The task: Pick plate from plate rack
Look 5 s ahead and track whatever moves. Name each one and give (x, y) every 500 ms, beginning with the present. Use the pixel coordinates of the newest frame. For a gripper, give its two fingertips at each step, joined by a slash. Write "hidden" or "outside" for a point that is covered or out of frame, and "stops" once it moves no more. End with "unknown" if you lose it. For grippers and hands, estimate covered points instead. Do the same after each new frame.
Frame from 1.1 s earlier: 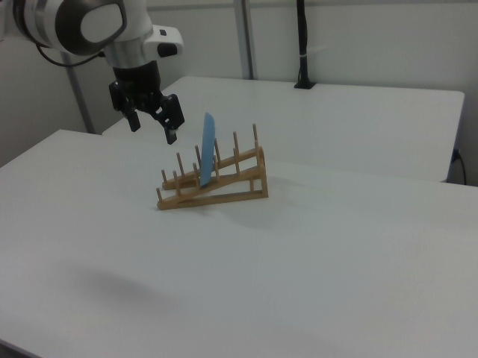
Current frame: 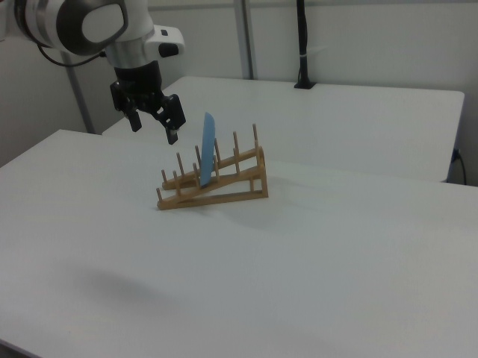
blue plate: (208, 149) (208, 149) (208, 149) (208, 149) (208, 149) (207, 149) (206, 150) (197, 156) (189, 161) (180, 167) (183, 223)
black robot gripper: (137, 131)/(173, 142) (137, 133)/(174, 143) (136, 135)/(175, 144) (144, 134)/(183, 140) (175, 124)/(209, 123) (192, 126)/(215, 124) (202, 134)/(210, 134) (200, 137)/(207, 139) (197, 139)/(205, 144) (194, 142)/(203, 149) (208, 211)/(215, 217)

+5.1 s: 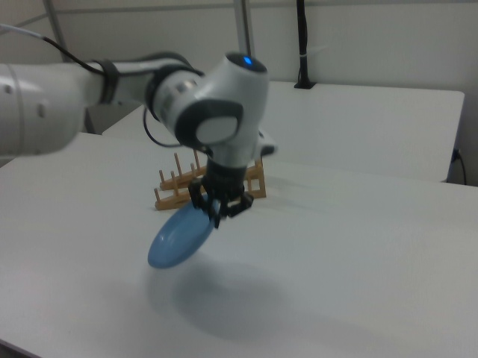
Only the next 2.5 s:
blue plate: (184, 232) (189, 252) (192, 261) stops
black robot gripper: (211, 222)/(217, 227) (217, 248)/(225, 252) (204, 235)/(216, 241) (174, 191)/(191, 202) (144, 147)/(166, 162) (128, 123)/(153, 141)

